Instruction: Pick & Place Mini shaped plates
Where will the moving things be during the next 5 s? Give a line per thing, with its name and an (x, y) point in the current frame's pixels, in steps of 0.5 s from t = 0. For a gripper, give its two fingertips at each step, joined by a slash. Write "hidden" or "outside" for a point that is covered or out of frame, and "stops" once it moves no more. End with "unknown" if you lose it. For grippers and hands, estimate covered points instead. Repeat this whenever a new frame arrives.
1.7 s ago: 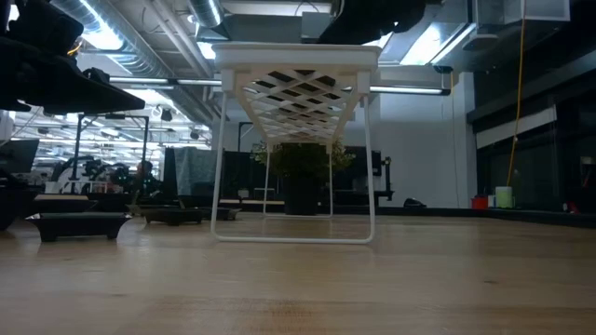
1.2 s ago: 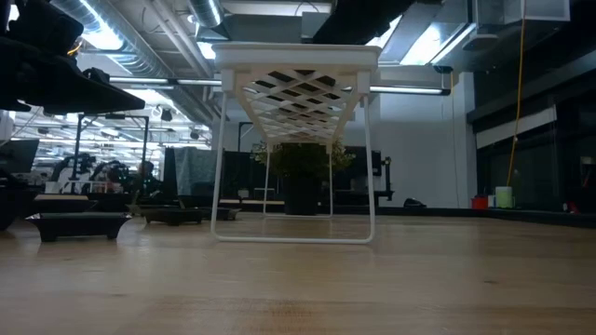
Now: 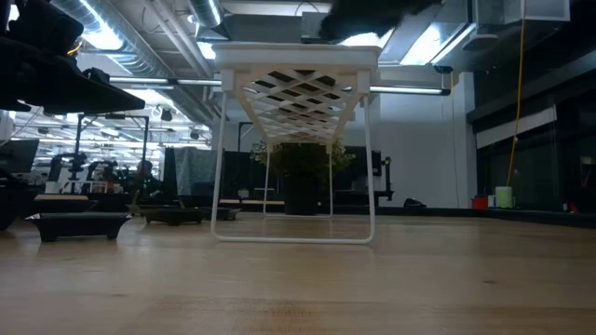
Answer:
robot's left gripper: (142, 105)/(133, 105) (142, 105)/(133, 104) (142, 105)/(133, 105) (142, 105)/(133, 105) (142, 105)/(133, 104) (142, 104)/(133, 104) (139, 80)/(127, 71) (159, 80)/(155, 79) (174, 119)/(174, 126) (177, 150)/(177, 157) (184, 176)/(184, 185)
robot's right gripper: (325, 18)/(323, 25) (464, 11)/(444, 28) (511, 48)/(491, 59) (500, 63)/(485, 70) (490, 48)/(479, 54) (479, 69)/(471, 72) (481, 79)/(472, 81) stops

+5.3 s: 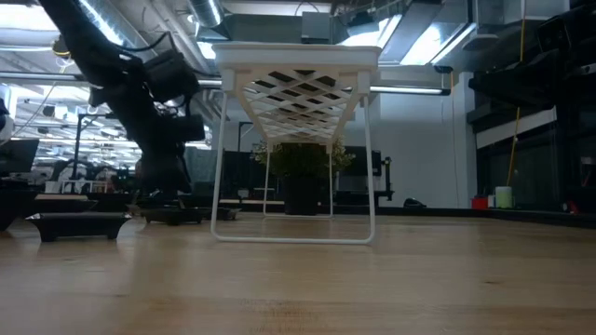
small black plate: (160, 201) (160, 201) (160, 201) (160, 201) (161, 201) (162, 201) (163, 201) (188, 176) (212, 141) (223, 109) hidden
robot's left gripper: (190, 185)/(189, 193) (193, 188)/(194, 197) (191, 190)/(191, 198) (192, 191)/(192, 199) (195, 191)/(195, 198) (195, 196)/(195, 203) (196, 199)/(196, 199) (202, 180)/(202, 180) (209, 136)/(209, 137) (219, 104)/(219, 104) (249, 78)/(249, 78)

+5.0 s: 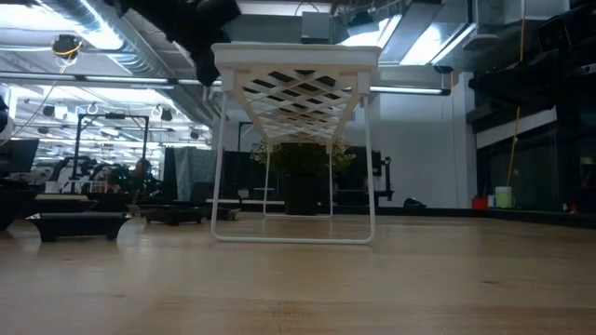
robot's left gripper: (249, 78)/(249, 78) (280, 76)/(280, 76) (294, 76)/(294, 76) (295, 81)/(295, 81) (289, 81)/(291, 83) (263, 67)/(264, 70) (209, 85)/(208, 88) (147, 117)/(144, 122) (118, 139)/(113, 145) (116, 144)/(116, 154) (112, 164)/(112, 176)

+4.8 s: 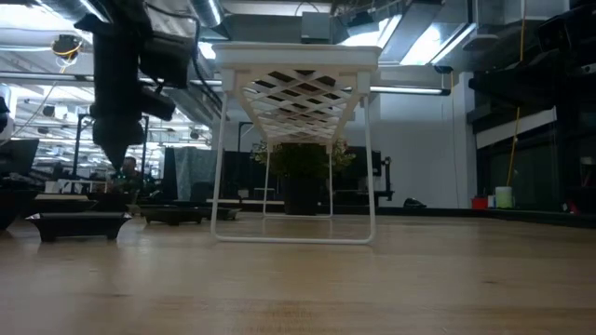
black flared mini plate: (111, 202) (111, 202) (111, 202) (111, 202) (111, 202) (111, 202) (122, 188) (135, 170) (157, 148) (202, 104) (233, 74)
robot's left gripper: (117, 157)/(117, 169) (107, 174)/(104, 187) (107, 183)/(104, 197) (109, 192)/(107, 201) (108, 196)/(107, 199) (107, 198)/(107, 198) (114, 188)/(114, 188) (130, 166)/(130, 166) (151, 145)/(151, 145) (197, 104)/(197, 104) (233, 55)/(233, 55)

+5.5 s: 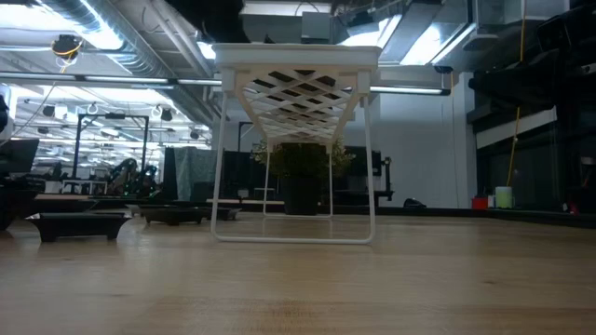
robot's left gripper: (260, 62)/(260, 62) (285, 83)/(285, 83) (274, 93)/(274, 93) (272, 97)/(271, 98) (271, 96)/(268, 100) (259, 91)/(255, 95) (202, 95)/(199, 98) (159, 107)/(158, 109) (75, 150)/(74, 151) (60, 169)/(60, 177) (50, 187)/(47, 200)

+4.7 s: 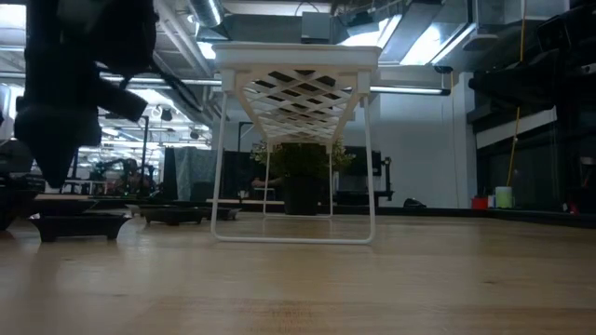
black shallow oval plate: (59, 208) (58, 209) (58, 209) (57, 209) (79, 186) (122, 148) (182, 85) (240, 34) (268, 30) (287, 31) (292, 39)
robot's left gripper: (55, 177)/(55, 187) (51, 195)/(47, 208) (41, 206)/(38, 217) (43, 210)/(43, 213) (70, 193)/(70, 193) (125, 147)/(125, 147) (181, 86)/(181, 86) (237, 45)/(237, 45) (272, 10)/(272, 10) (284, 38)/(284, 38) (286, 38)/(286, 37)

